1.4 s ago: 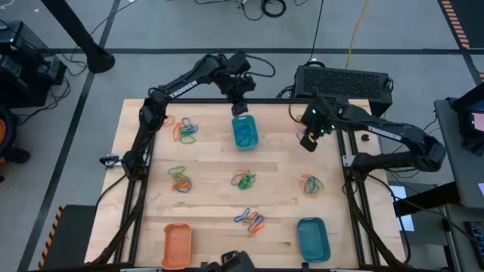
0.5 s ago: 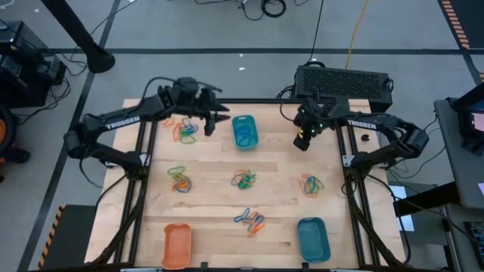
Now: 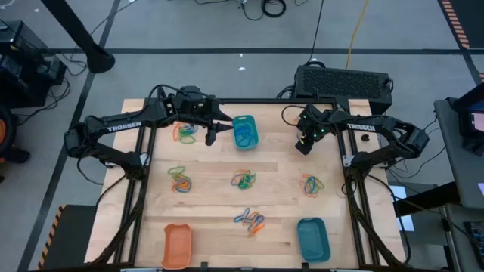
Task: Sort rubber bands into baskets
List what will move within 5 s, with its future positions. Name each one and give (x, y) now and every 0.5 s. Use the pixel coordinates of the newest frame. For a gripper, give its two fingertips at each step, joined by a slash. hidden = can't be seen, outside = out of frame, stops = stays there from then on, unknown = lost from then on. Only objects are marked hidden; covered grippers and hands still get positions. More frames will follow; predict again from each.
blue rubber band: (301, 135) hidden hidden hidden (278, 151) (275, 149) (274, 148) (273, 148) (272, 149) (270, 153) (260, 137)
robot's left gripper: (232, 120)/(233, 127) (234, 118)/(235, 126) (237, 118)/(237, 126) (258, 136)/(256, 144) (270, 149)/(268, 157) (272, 148)/(270, 156) (272, 148)/(271, 156) (273, 146)/(271, 154) (272, 150)/(272, 150) (271, 150)/(271, 150) (259, 130)/(259, 130)
robot's right gripper: (302, 144)/(305, 140) (301, 144)/(303, 141) (298, 150)/(298, 150) (285, 150)/(285, 150) (278, 157)/(278, 157) (274, 154)/(274, 154) (272, 152)/(272, 152) (272, 151)/(272, 151) (272, 151)/(272, 151) (272, 152)/(272, 147) (277, 149)/(278, 143)

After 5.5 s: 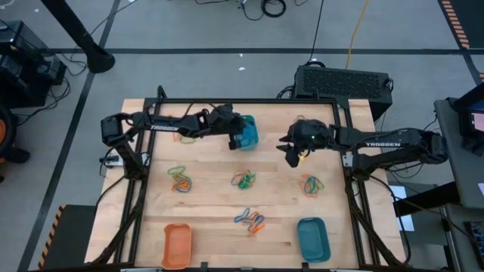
robot's left gripper: (246, 126)/(246, 126) (246, 128)/(246, 128) (245, 130)/(245, 130) (245, 129)/(245, 132) (232, 124)/(233, 131) (195, 138)/(196, 144) (191, 169)/(191, 175) (180, 179)/(181, 185) (183, 176)/(184, 182) stops
robot's right gripper: (276, 147)/(279, 141) (276, 149)/(279, 143) (275, 148)/(279, 142) (271, 151)/(275, 144) (272, 154)/(275, 147) (271, 164)/(273, 157) stops

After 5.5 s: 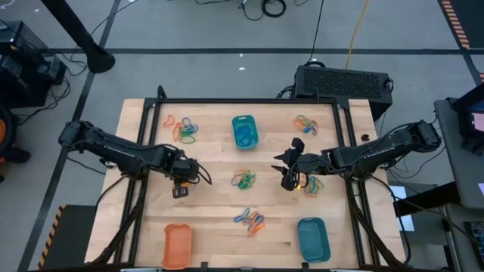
blue rubber band: hidden hidden hidden (236, 128) (243, 129) (244, 134) stops
orange rubber band: (187, 183) (192, 181) (196, 180) (200, 179) (200, 179) (200, 179) (200, 179) (200, 179) (200, 179) (200, 179) hidden
robot's left gripper: (188, 178)/(188, 178) (189, 174)/(189, 174) (212, 163)/(212, 163) (236, 122)/(236, 122) (241, 120)/(242, 121) (240, 123)/(242, 128) (247, 160)/(246, 165) (243, 188)/(241, 195) (243, 217)/(240, 223) (240, 218)/(238, 224) (238, 219)/(238, 220)

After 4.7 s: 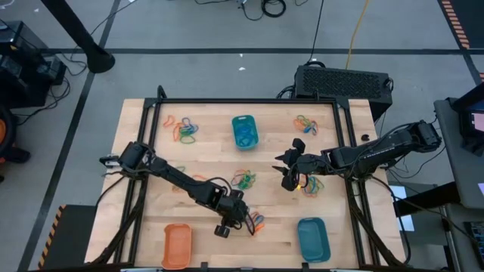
blue rubber band: hidden hidden (248, 168) (247, 135) stops
robot's left gripper: (240, 218)/(237, 224) (238, 210)/(238, 210) (244, 164)/(244, 164) (242, 132)/(242, 132) (239, 132)/(239, 132) (242, 130)/(242, 131) (241, 127)/(242, 133) (198, 120)/(200, 127) (193, 118)/(196, 124) stops

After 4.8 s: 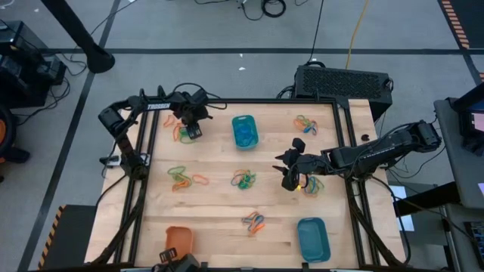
blue rubber band: (191, 129) (190, 129) (191, 127) (208, 116) (229, 124) (246, 131) stops
robot's left gripper: (191, 123)/(194, 128) (194, 123)/(195, 124) (196, 119)/(196, 119) (211, 109)/(211, 109) (242, 118)/(242, 118) (245, 123)/(245, 123) (245, 122)/(246, 125) (265, 120)/(266, 123) (296, 121)/(297, 124) (303, 120)/(305, 123) (297, 116)/(298, 119)
robot's right gripper: (273, 166)/(275, 159) (273, 166)/(275, 159) (273, 166)/(275, 159) (273, 166)/(275, 159) (273, 166)/(275, 159) (273, 166)/(275, 159) (273, 166)/(275, 159) (284, 170)/(285, 162) (305, 163)/(309, 156) (313, 160)/(318, 154) (311, 151)/(316, 146)

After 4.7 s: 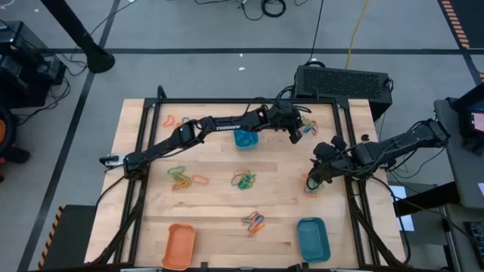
robot's left gripper: (302, 122)/(304, 125) (280, 106)/(281, 109) (250, 101)/(251, 104) (236, 107)/(237, 110) (238, 115)/(239, 118) (239, 115)/(240, 119) (240, 115)/(241, 118) (242, 120)/(243, 123) (247, 124)/(247, 128) stops
robot's right gripper: (311, 159)/(315, 153) (313, 145)/(318, 142) (310, 133)/(314, 131) (301, 131)/(307, 128) (301, 134)/(307, 131) (304, 133)/(305, 132) (303, 129)/(303, 129) (303, 123)/(303, 123) (306, 125)/(306, 125) (303, 129)/(307, 127) (305, 136)/(310, 133)

